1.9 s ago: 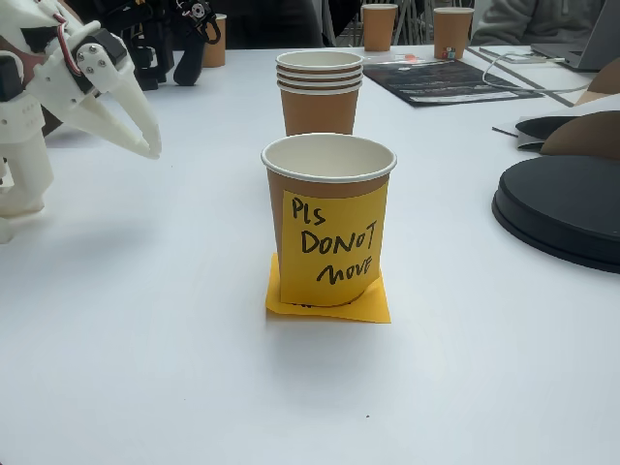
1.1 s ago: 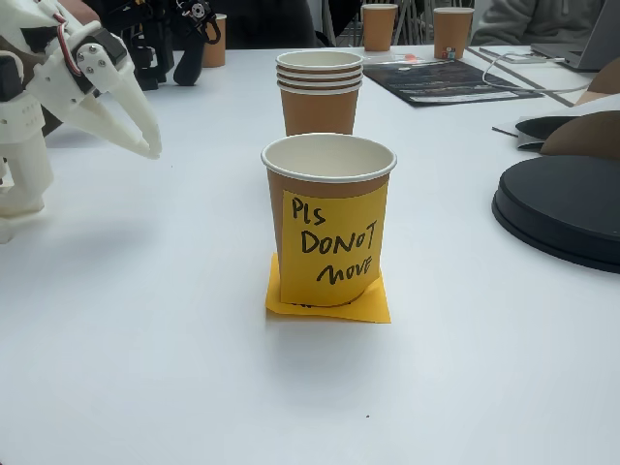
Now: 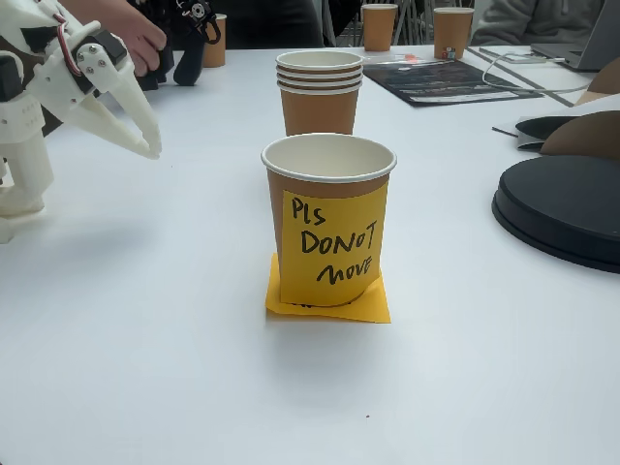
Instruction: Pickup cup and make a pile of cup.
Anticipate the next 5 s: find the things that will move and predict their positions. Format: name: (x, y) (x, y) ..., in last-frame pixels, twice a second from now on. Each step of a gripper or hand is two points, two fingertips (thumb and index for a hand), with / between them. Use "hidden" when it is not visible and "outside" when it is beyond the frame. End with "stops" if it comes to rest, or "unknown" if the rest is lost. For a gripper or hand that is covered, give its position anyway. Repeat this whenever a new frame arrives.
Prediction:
white robot gripper: (155, 157)/(159, 152) (155, 157)/(159, 152) (155, 157)/(159, 152) (161, 122)/(166, 117) (218, 23)/(223, 21) outside outside outside outside outside (289, 59)/(309, 52)
human hand: (147, 29)/(163, 46) (169, 20)/(185, 36) (190, 11)/(208, 25) (201, 2)/(221, 9) outside outside outside outside outside outside outside

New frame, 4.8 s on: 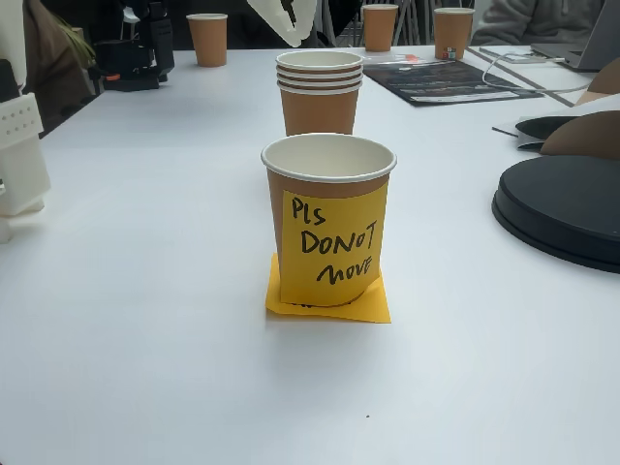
paper cup with yellow note: (328, 217) (328, 217) (328, 217) (328, 217) (328, 217) (328, 217) (328, 217) (328, 218) (328, 218) (330, 209) (336, 125)
white robot gripper: (295, 46)/(305, 38) (280, 80)/(314, 73) (264, 114)/(324, 109) (248, 137)/(312, 137) (246, 140)/(308, 143) (254, 159)/(313, 161) (263, 193)/(317, 195) (268, 217)/(309, 220) (272, 232)/(294, 236) (275, 224)/(284, 225) (286, 156)/(294, 155)
human hand: outside outside outside outside outside outside (240, 14)/(258, 29) (243, 11)/(262, 25) (247, 7)/(266, 20) (242, 2)/(261, 10) outside

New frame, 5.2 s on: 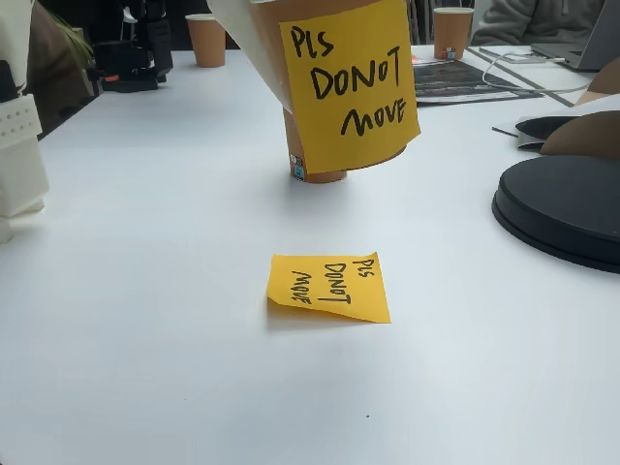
paper cup with yellow note: (339, 72) (326, 0) hidden hidden hidden hidden hidden (300, 0) stops
white robot gripper: (293, 113)/(300, 110) outside outside outside outside outside outside outside (277, 13)/(283, 9) (275, 17)/(281, 14) (271, 25)/(277, 22)

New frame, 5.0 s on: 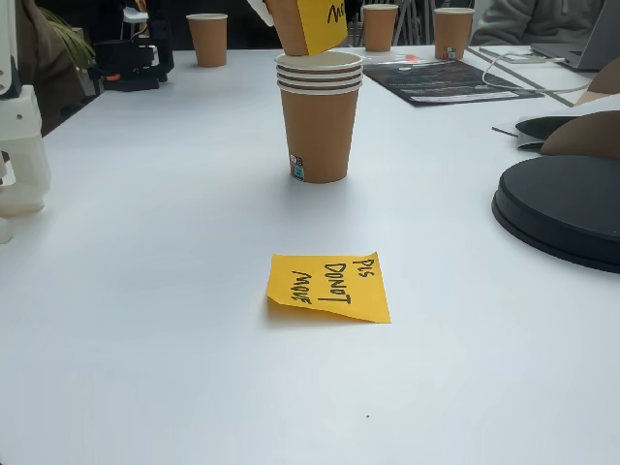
paper cup with yellow note: (302, 0) (300, 0) (297, 0) (300, 7) (313, 39) (316, 46) (314, 46) (311, 47) (304, 57) (308, 69) (310, 91)
white robot gripper: (271, 25)/(277, 22) (269, 26)/(275, 22) (267, 26)/(273, 22) (267, 26)/(275, 22) (267, 26)/(285, 18) (266, 26)/(287, 17) (264, 42)/(286, 32) (263, 47)/(285, 37) (262, 43)/(284, 34) (257, 37)/(285, 25) (241, 31)/(297, 9)

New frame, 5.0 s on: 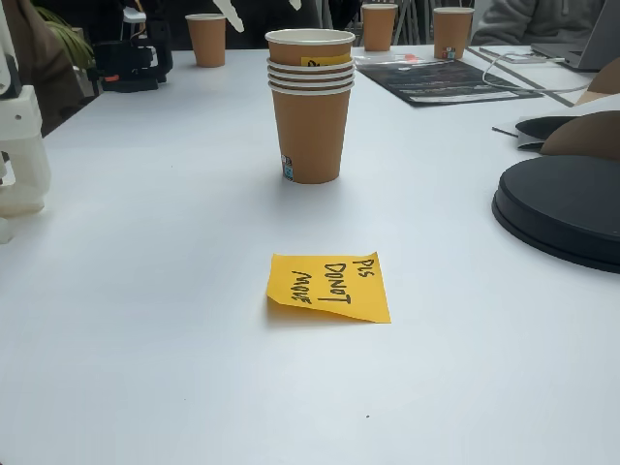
white robot gripper: (241, 31)/(297, 9) (218, 12)/(267, 0) (210, 6)/(251, 0) (195, 35)/(233, 17) (180, 64)/(216, 34) (168, 87)/(190, 63) (161, 108)/(165, 101) (157, 134)/(161, 129) (159, 149)/(162, 143) (158, 155)/(162, 149) (158, 158)/(162, 152)
human hand: outside outside outside outside outside (194, 0)/(213, 17) (194, 1)/(213, 9) (196, 8)/(214, 24) (197, 13)/(215, 33) stops

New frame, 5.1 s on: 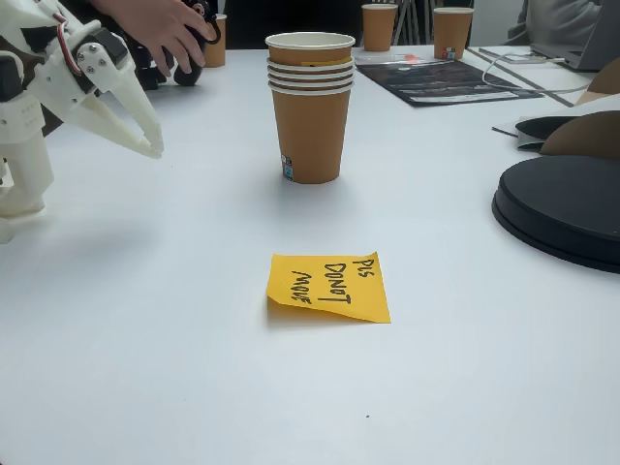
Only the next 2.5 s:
human hand: (197, 16)/(215, 39) (108, 12)/(87, 27) outside outside outside outside

